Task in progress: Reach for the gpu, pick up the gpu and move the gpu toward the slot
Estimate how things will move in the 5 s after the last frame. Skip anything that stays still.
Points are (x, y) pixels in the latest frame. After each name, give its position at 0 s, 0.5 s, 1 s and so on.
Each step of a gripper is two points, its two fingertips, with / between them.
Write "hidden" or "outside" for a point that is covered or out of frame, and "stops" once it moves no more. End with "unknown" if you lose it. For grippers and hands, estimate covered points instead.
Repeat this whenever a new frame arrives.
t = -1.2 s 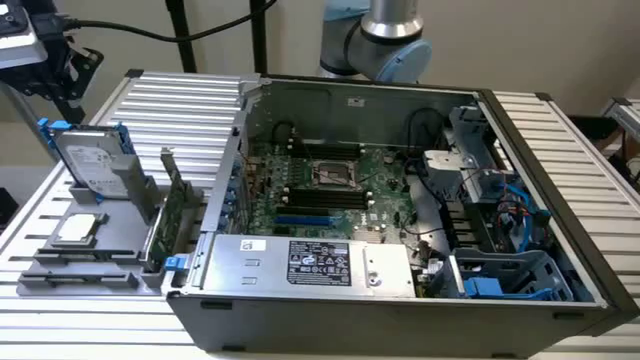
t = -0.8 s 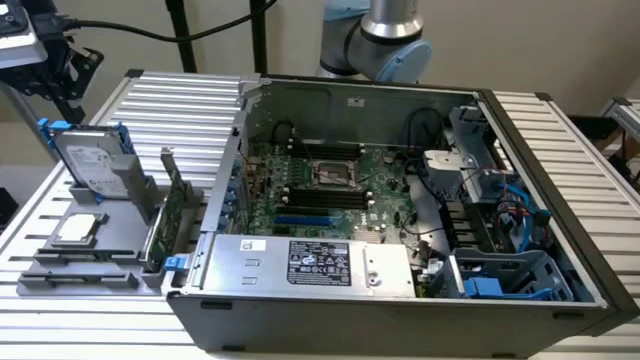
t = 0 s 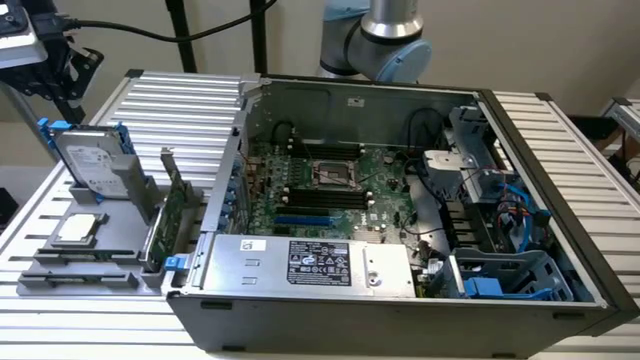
black two-finger gripper: (73, 123)/(80, 121) (80, 126)/(87, 124) (87, 129)/(95, 127) (94, 132)/(102, 130) (102, 136)/(110, 134) (109, 143)/(117, 141) (117, 150)/(125, 148) (127, 155)/(135, 153) (132, 157)/(140, 155) stops

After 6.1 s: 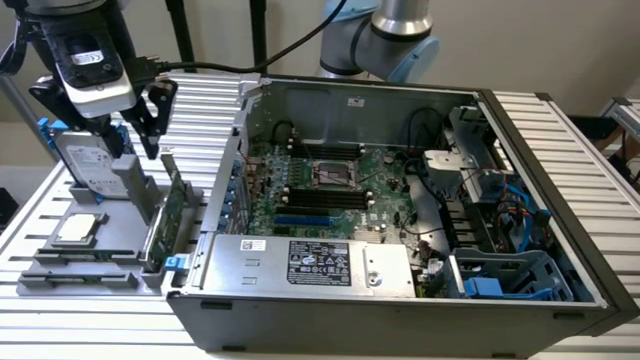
black two-finger gripper: (117, 157)/(153, 158) (117, 162)/(153, 163) (118, 167)/(153, 168) (119, 173)/(154, 174) (121, 177)/(155, 178) (124, 181)/(157, 182) (126, 184)/(158, 185) (127, 189)/(160, 190) (127, 193)/(160, 193) (128, 196)/(161, 197) (131, 200)/(163, 201)

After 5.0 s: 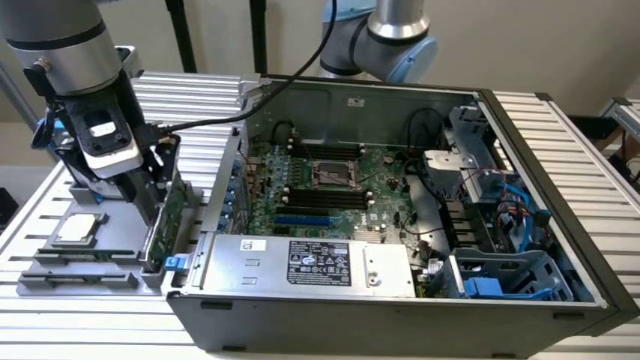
black two-finger gripper: (131, 200)/(163, 201) (133, 204)/(165, 205) (135, 208)/(166, 209) (137, 213)/(168, 213) (139, 217)/(170, 217) (141, 219)/(172, 219) (142, 220)/(173, 220) (143, 220)/(172, 220) (144, 222)/(171, 222) (148, 223)/(168, 223) (151, 223)/(165, 223)

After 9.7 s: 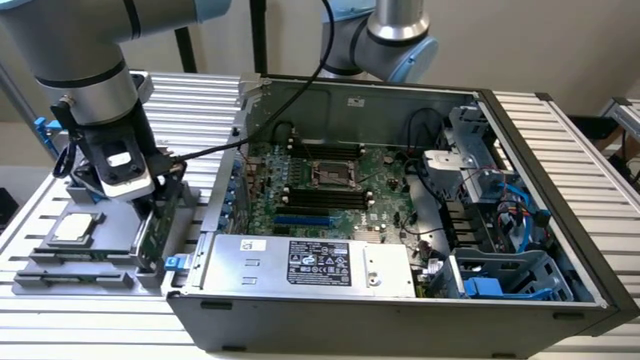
green graphics card: (159, 214) (155, 208) (150, 200) (146, 191) (150, 182) (154, 173) (158, 164) (170, 154) (185, 145) (201, 138) (220, 137)
black two-finger gripper: (144, 217)/(158, 217) (140, 209)/(155, 209) (136, 199)/(151, 199) (132, 188)/(147, 188) (136, 176)/(152, 176) (141, 163)/(156, 164) (145, 151)/(161, 152) (158, 138)/(174, 139) (173, 126)/(191, 127) (191, 120)/(210, 121) (213, 120)/(231, 121)

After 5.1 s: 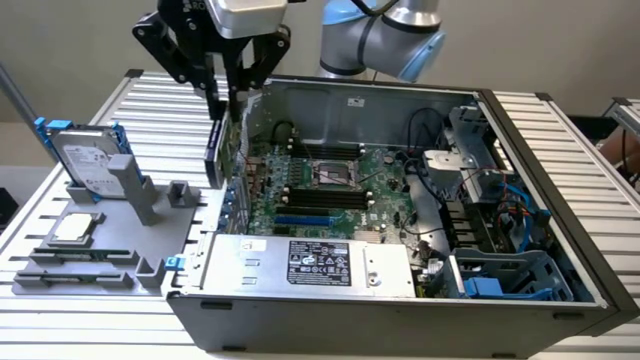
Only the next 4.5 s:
green graphics card: (224, 137) (245, 139) (266, 140) (287, 138) (303, 136) (318, 134) (329, 133) (337, 133) (344, 134) (349, 134)
black two-finger gripper: (217, 120)/(235, 121) (238, 121)/(256, 122) (259, 121)/(277, 122) (281, 121)/(299, 122) (297, 120)/(315, 121) (312, 119)/(329, 120) (323, 118)/(340, 119) (330, 118)/(347, 119) (337, 119)/(355, 120) (341, 119)/(359, 120)

